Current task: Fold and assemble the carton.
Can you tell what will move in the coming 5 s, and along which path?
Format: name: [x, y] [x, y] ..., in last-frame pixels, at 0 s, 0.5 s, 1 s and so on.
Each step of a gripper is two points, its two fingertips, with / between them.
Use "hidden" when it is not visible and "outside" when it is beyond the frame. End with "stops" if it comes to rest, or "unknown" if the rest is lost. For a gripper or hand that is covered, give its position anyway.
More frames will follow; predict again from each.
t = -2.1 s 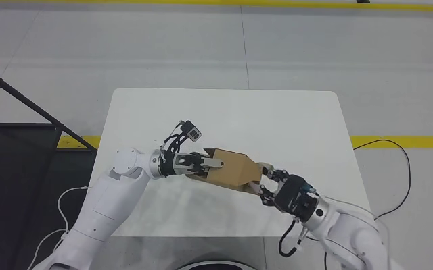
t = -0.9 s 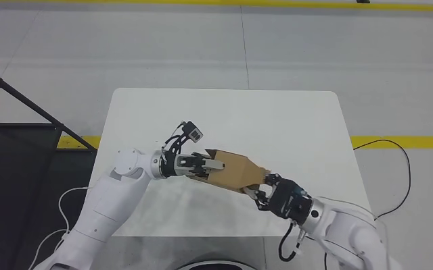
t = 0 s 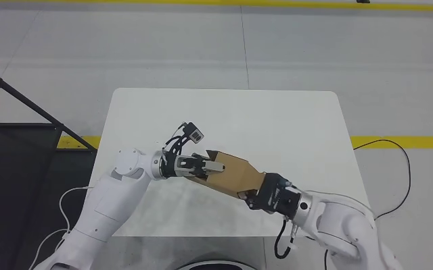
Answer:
brown cardboard carton: [227, 173] [227, 174] [226, 173] [224, 172] [222, 168] [221, 166] [223, 167] stops
robot's left gripper: [225, 166]/[225, 166] [225, 166]/[225, 166] [223, 165]/[223, 165] [221, 164]/[221, 164] [220, 161]/[220, 161] [216, 160]/[216, 160] [219, 161]/[219, 161] stops
robot's right gripper: [227, 191]/[237, 170] [225, 190]/[234, 169] [230, 191]/[240, 167] [248, 198]/[256, 172] [268, 202]/[273, 168] [277, 205]/[277, 165] [276, 199]/[268, 169] [278, 185]/[266, 168] [278, 176]/[263, 172] [273, 168]/[258, 174] [268, 165]/[256, 170]

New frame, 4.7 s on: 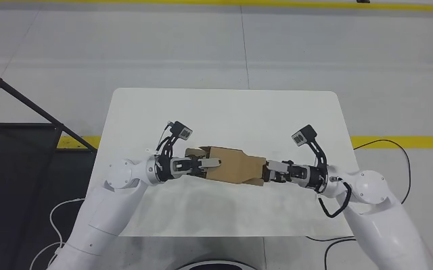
robot's right gripper: [269, 164]/[257, 170] [266, 167]/[255, 171] [263, 163]/[255, 169] [261, 160]/[256, 164] [259, 162]/[258, 164] [255, 160]/[255, 162] [254, 160]/[254, 163] [250, 164]/[251, 166] [246, 166]/[247, 168] [243, 169]/[244, 170] [241, 171]/[242, 171]

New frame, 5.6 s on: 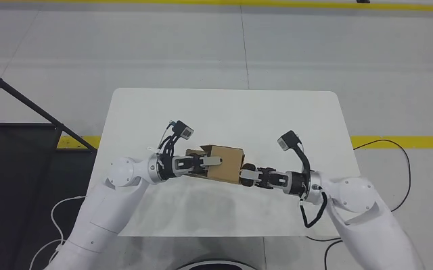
robot's right gripper: [240, 172]/[240, 173] [242, 166]/[241, 168] [239, 167]/[239, 168] [249, 161]/[247, 162] [272, 150]/[267, 152] [265, 156]/[259, 159] [256, 163]/[253, 165] [248, 165]/[247, 167] [241, 168]/[241, 168] [238, 167]/[237, 167] [234, 167]/[234, 168]

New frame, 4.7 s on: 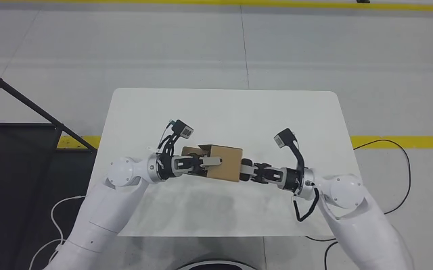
brown cardboard carton: [220, 163] [220, 163] [220, 163] [220, 163] [221, 163] [221, 163] [220, 163] [218, 164] [214, 166] [210, 168] [205, 170]
robot's left gripper: [222, 159]/[222, 159] [223, 160]/[223, 160] [224, 160]/[223, 160] [224, 160]/[224, 160] [222, 158]/[222, 158] [222, 158]/[222, 158] [221, 160]/[221, 160] [220, 160]/[220, 160] [221, 162]/[221, 162] [218, 173]/[218, 173] [208, 176]/[208, 176]
robot's right gripper: [236, 167]/[236, 167] [232, 167]/[232, 168] [229, 167]/[229, 168] [228, 167]/[228, 167] [235, 166]/[234, 167] [252, 164]/[248, 164] [267, 176]/[260, 164] [272, 179]/[261, 164] [272, 178]/[262, 163] [279, 179]/[266, 163] [279, 179]/[266, 163]

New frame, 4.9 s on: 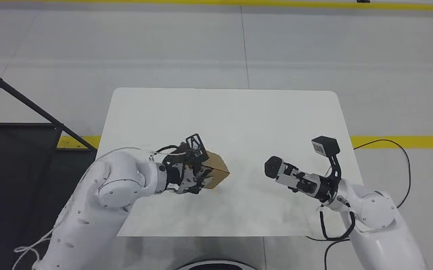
brown cardboard carton: [207, 169] [197, 173] [199, 173] [204, 172] [208, 171] [209, 171] stops
robot's left gripper: [214, 177]/[214, 178] [199, 181]/[200, 181] [207, 184]/[207, 185] [208, 184]/[208, 184] [211, 182]/[210, 182] [212, 180]/[211, 186] [216, 173]/[212, 192] [212, 160]/[205, 209] [199, 159]/[195, 214] [199, 159]/[195, 214] [195, 154]/[193, 209]
robot's right gripper: [279, 179]/[266, 163] [279, 179]/[266, 163] [279, 179]/[266, 163] [279, 179]/[266, 163] [279, 179]/[266, 163] [279, 179]/[266, 163] [279, 179]/[266, 163] [271, 187]/[265, 162] [259, 198]/[264, 165] [259, 198]/[264, 165] [243, 209]/[255, 170]

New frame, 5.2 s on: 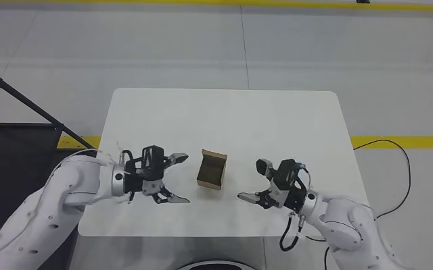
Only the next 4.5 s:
robot's left gripper: [186, 153]/[187, 206] [183, 151]/[186, 202] [181, 146]/[184, 189] [180, 142]/[188, 181] [181, 137]/[187, 176] [182, 140]/[190, 178] [182, 138]/[190, 177] stops
robot's right gripper: [238, 199]/[258, 162] [235, 200]/[257, 160] [228, 196]/[252, 159] [223, 196]/[245, 159] [223, 195]/[245, 160] [219, 200]/[237, 162] [215, 195]/[231, 157] [213, 194]/[227, 156] [212, 194]/[222, 156] [216, 191]/[228, 153]

